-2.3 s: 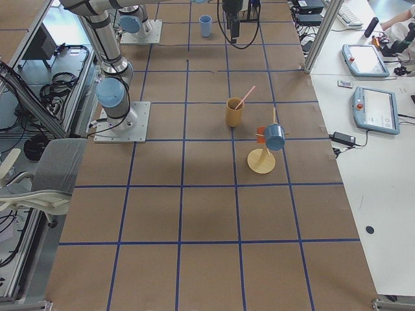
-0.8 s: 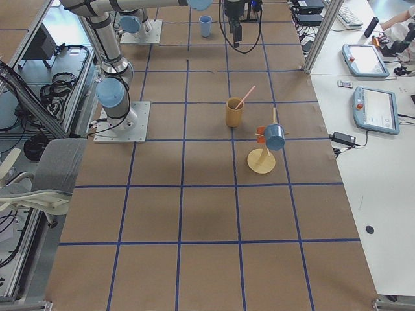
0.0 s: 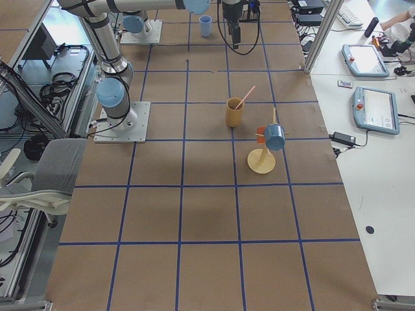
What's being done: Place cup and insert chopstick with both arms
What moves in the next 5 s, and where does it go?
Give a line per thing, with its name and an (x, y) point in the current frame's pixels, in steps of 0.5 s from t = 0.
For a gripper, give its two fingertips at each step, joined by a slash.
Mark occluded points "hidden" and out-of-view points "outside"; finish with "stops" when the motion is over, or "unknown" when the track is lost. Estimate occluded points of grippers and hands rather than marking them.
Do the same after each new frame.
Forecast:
light blue cup: (206, 26) (206, 26) (206, 26) hidden hidden hidden hidden hidden (247, 64) stops
left gripper: outside outside (206, 27)/(206, 22) outside outside outside outside outside (240, 21)/(238, 18) (229, 17)/(228, 14) (222, 14)/(222, 11)
right gripper: (235, 49)/(235, 45) (236, 50)/(235, 46) (236, 50)/(235, 46) (242, 61)/(241, 57) (250, 76)/(248, 72) (257, 88)/(254, 84) (255, 91)/(251, 85) (254, 95)/(249, 86) (252, 98)/(246, 88) (250, 99)/(245, 91) (248, 99)/(244, 93)

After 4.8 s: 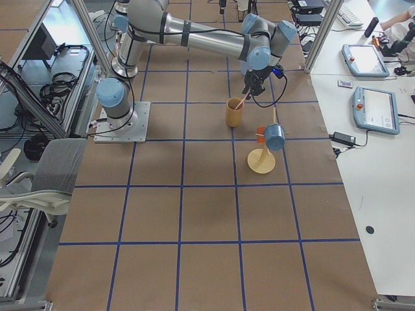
pink chopstick: (243, 100) (243, 101) (243, 101) (242, 101) (242, 99) (246, 69) (251, 40) (256, 32) (254, 39) (251, 46) (249, 54)
right gripper: (248, 99)/(244, 93) (248, 98)/(245, 93) (248, 97)/(246, 94) (248, 95)/(247, 93) (249, 91)/(248, 89) (251, 58)/(250, 56) (253, 26)/(252, 24) (258, 23)/(256, 22) (256, 29)/(255, 28) (254, 36)/(253, 34) (253, 42)/(251, 40)

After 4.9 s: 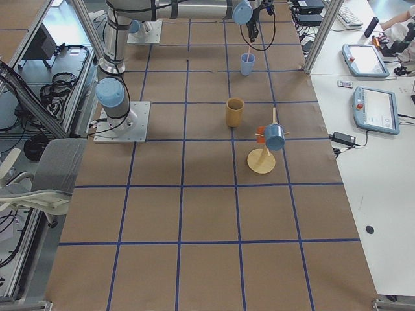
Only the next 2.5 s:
pink chopstick: (249, 53) (247, 57) (245, 62) stops
right gripper: (252, 42)/(251, 40) (256, 45)/(254, 41) (258, 48)/(256, 43) (242, 46)/(240, 41) (231, 46)/(230, 41) (232, 49)/(230, 44)

